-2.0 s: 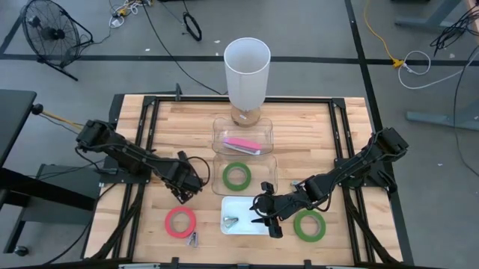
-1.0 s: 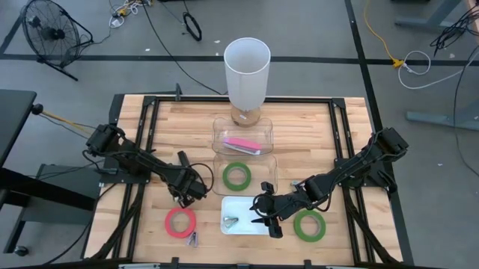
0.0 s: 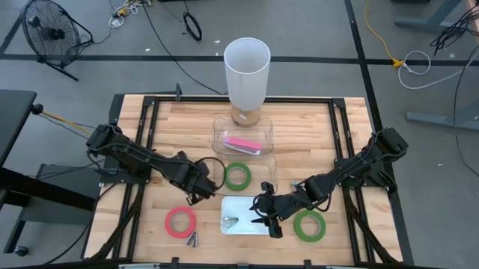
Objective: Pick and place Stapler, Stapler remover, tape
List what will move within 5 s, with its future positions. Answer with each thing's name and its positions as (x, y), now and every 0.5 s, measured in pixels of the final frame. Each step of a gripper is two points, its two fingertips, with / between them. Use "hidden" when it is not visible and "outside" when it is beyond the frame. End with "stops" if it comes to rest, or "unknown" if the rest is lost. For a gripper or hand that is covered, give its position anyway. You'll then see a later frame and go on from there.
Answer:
robot's left gripper: (189, 180)/(189, 180) (224, 194)/(224, 194) (205, 202)/(205, 204) (203, 201)/(206, 211) (210, 197)/(214, 210) (213, 199)/(217, 212) (214, 198)/(216, 205) (208, 202)/(210, 209) (216, 204)/(218, 212) (237, 208)/(237, 217) (239, 205)/(239, 220)

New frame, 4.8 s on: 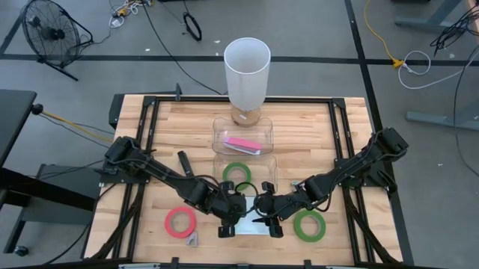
gray staple remover: (297, 185) hidden hidden (297, 185) (297, 185) (297, 185) (297, 185) (296, 185) (292, 182) (283, 185) (270, 202)
robot's left gripper: (239, 208)/(239, 217) (238, 201)/(238, 222) (226, 182)/(227, 202) (218, 168)/(219, 188) (204, 161)/(208, 179) (201, 162)/(206, 181) (203, 163)/(207, 181) (204, 162)/(208, 180) stops
robot's right gripper: (253, 221)/(251, 210) (253, 221)/(252, 210) (279, 186)/(282, 176) (300, 180)/(305, 173) (297, 179)/(302, 171) (296, 178)/(302, 170) (293, 185)/(298, 178) (293, 182)/(294, 181) (288, 180)/(288, 180) (282, 181)/(283, 180) (267, 201)/(267, 200)

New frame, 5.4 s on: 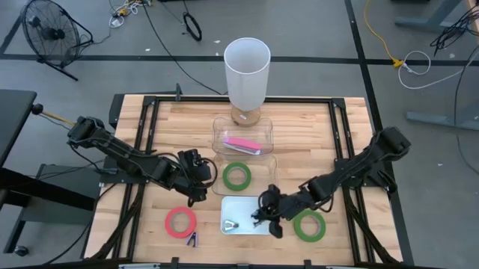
gray staple remover: (257, 220) (245, 225) stops
green tape roll: (309, 226) (309, 226) (309, 226) (309, 226) (309, 226) (309, 226) (309, 224) (311, 215) (301, 201) (276, 180) (256, 174)
robot's right gripper: (255, 216)/(255, 215) (252, 222)/(253, 212) (267, 218)/(268, 209) (298, 220)/(302, 214) (310, 217)/(316, 210) (311, 218)/(319, 209) (313, 217)/(321, 210) (317, 212)/(319, 209) (315, 193)/(317, 190) (280, 170)/(282, 167) (253, 160)/(254, 157)

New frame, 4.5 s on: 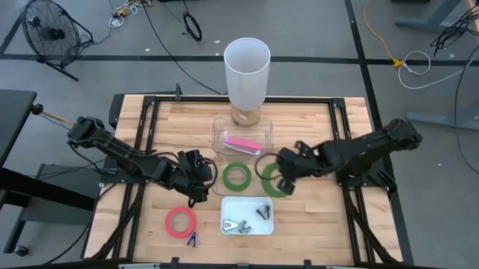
green tape roll: (276, 180) (256, 174) (243, 174) (239, 177) stops
robot's left gripper: (212, 164)/(215, 183) (212, 164)/(215, 183) (212, 164)/(215, 183) (212, 164)/(216, 183) (212, 164)/(215, 183) (197, 189)/(195, 208) (193, 202)/(191, 221) (179, 198)/(180, 215) (181, 202)/(182, 217) (181, 205)/(182, 215) (182, 208)/(182, 212)
robot's right gripper: (280, 170)/(282, 167) (253, 160)/(254, 157) (245, 166)/(246, 163) (241, 169)/(242, 165) (236, 169)/(240, 159) (234, 165)/(237, 154) stops

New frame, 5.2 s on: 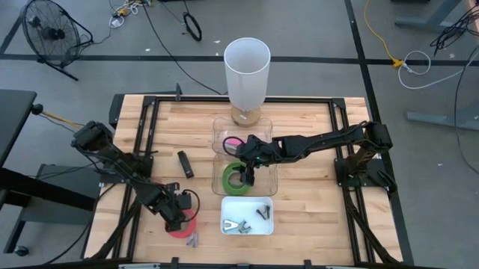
red tape roll: (181, 223) (183, 209) (216, 181) (233, 173) (237, 175) stops
robot's left gripper: (182, 209)/(183, 213) (183, 193)/(183, 197) (217, 162)/(217, 167) (235, 158)/(235, 162) (239, 163)/(239, 167) (240, 157)/(239, 169) (216, 153)/(214, 164) (183, 146)/(189, 155) (171, 159)/(180, 162) (179, 165)/(188, 163) (182, 166)/(191, 163)
robot's right gripper: (233, 168)/(236, 157) (240, 168)/(243, 156) (248, 167)/(250, 156) (254, 167)/(257, 155) (257, 167)/(259, 156) (257, 166)/(259, 155) (256, 165)/(259, 154) (254, 164)/(257, 153) (254, 164)/(257, 153) (255, 171)/(257, 160) (256, 178)/(257, 166)

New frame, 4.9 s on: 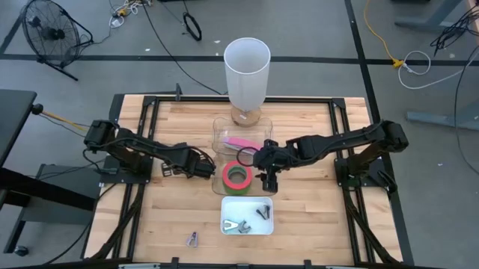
black stapler: (186, 164) (186, 164) (186, 164) (186, 164) hidden hidden (227, 134) (238, 146) (237, 146) stops
robot's left gripper: (184, 166)/(193, 164) (182, 167)/(191, 165) (182, 165)/(190, 163) (185, 162)/(190, 163) (183, 156)/(188, 158) (210, 141)/(213, 146) (226, 133)/(227, 139) (238, 143)/(237, 149) (237, 145)/(236, 150) (236, 148)/(236, 153) (236, 141)/(236, 154)
robot's right gripper: (256, 177)/(257, 165) (257, 180)/(257, 168) (257, 180)/(257, 168) (257, 180)/(257, 168) (257, 180)/(257, 168) (260, 187)/(260, 175) (261, 195)/(263, 183) (260, 196)/(262, 185) (257, 199)/(259, 188) stops

